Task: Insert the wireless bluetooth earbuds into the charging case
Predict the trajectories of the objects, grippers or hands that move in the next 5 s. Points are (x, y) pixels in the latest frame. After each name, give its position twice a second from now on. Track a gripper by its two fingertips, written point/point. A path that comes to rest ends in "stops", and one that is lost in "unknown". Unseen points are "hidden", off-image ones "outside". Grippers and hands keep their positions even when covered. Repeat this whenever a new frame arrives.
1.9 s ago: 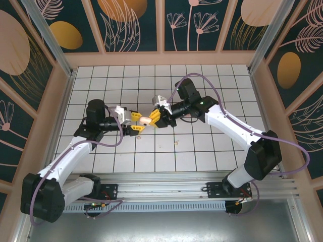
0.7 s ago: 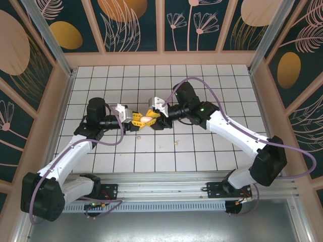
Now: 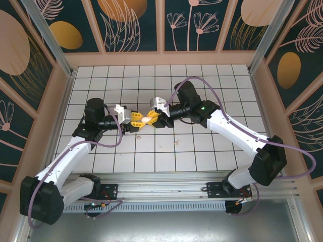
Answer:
pale pink charging case: (146, 120) (145, 120) (146, 119) (146, 117) (146, 116) (146, 116) (145, 114) stops
robot's right gripper: (148, 123)/(148, 119) (147, 123)/(147, 119) (147, 123)/(146, 117) (149, 119)/(149, 111) (151, 112)/(152, 103) (160, 104)/(165, 96) (176, 125)/(184, 127) (170, 135)/(179, 137) (169, 139)/(177, 140) (171, 143)/(180, 144) (171, 136)/(178, 135)

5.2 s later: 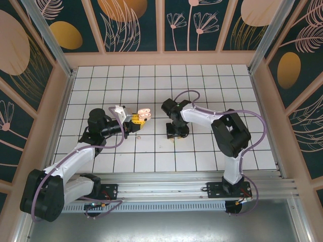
pink earbud: (172, 140) (174, 141) (175, 141) (175, 142) hidden hidden (148, 108) (146, 110) (144, 111) (143, 111) hidden
robot's right gripper: (172, 138)/(178, 138) (171, 139)/(176, 138) (171, 139)/(176, 138) (172, 139)/(176, 139) (170, 127)/(174, 127) (160, 107)/(163, 107) (151, 103)/(154, 102) (147, 105)/(149, 105) (146, 106)/(149, 106) (146, 108)/(149, 107) (143, 109)/(151, 108)

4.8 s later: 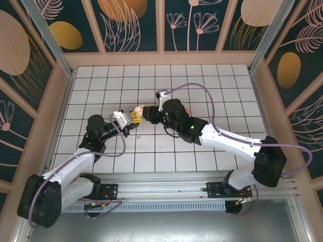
robot's right gripper: (144, 109)/(150, 108) (147, 104)/(154, 102) (149, 103)/(152, 103) (147, 106)/(148, 106) (148, 107)/(150, 107) (148, 108)/(149, 108) (148, 108)/(149, 108) (147, 113)/(148, 113) (150, 111)/(152, 111) (147, 106)/(150, 106) (146, 106)/(148, 106)

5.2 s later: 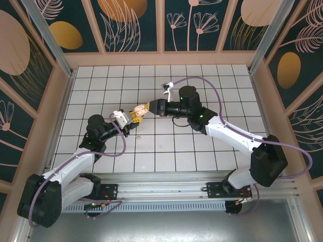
robot's right gripper: (146, 106)/(148, 106) (148, 108)/(149, 108) (147, 108)/(150, 109) (147, 111)/(149, 111) (146, 113)/(148, 113) (152, 108)/(155, 108) (158, 111)/(162, 108) (158, 119)/(161, 114) (154, 116)/(156, 112) (149, 112)/(150, 111) (148, 114)/(149, 113)

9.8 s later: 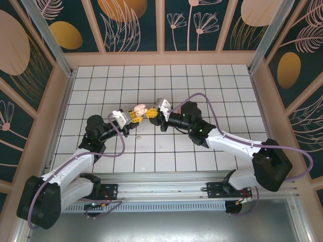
pale pink charging case: (140, 109) (140, 109) (141, 110) (141, 111) (141, 111) (136, 107) (122, 101) (113, 100) stops
pink earbud: (145, 110) (144, 110) (145, 111) (145, 112) (144, 112) (139, 108) (125, 101) (116, 99) stops
robot's left gripper: (140, 114)/(141, 116) (140, 114)/(141, 116) (140, 115)/(142, 117) (140, 115)/(142, 117) (140, 115)/(142, 117) (138, 112)/(139, 114) (120, 105)/(122, 106) (114, 106)/(116, 106) stops
robot's right gripper: (147, 114)/(147, 113) (145, 116)/(146, 112) (148, 112)/(149, 109) (147, 111)/(148, 109) (146, 110)/(146, 109) (148, 112)/(150, 110) (144, 124)/(146, 121) (140, 134)/(145, 130) (135, 139)/(140, 135) (138, 140)/(140, 137) (146, 142)/(147, 140)

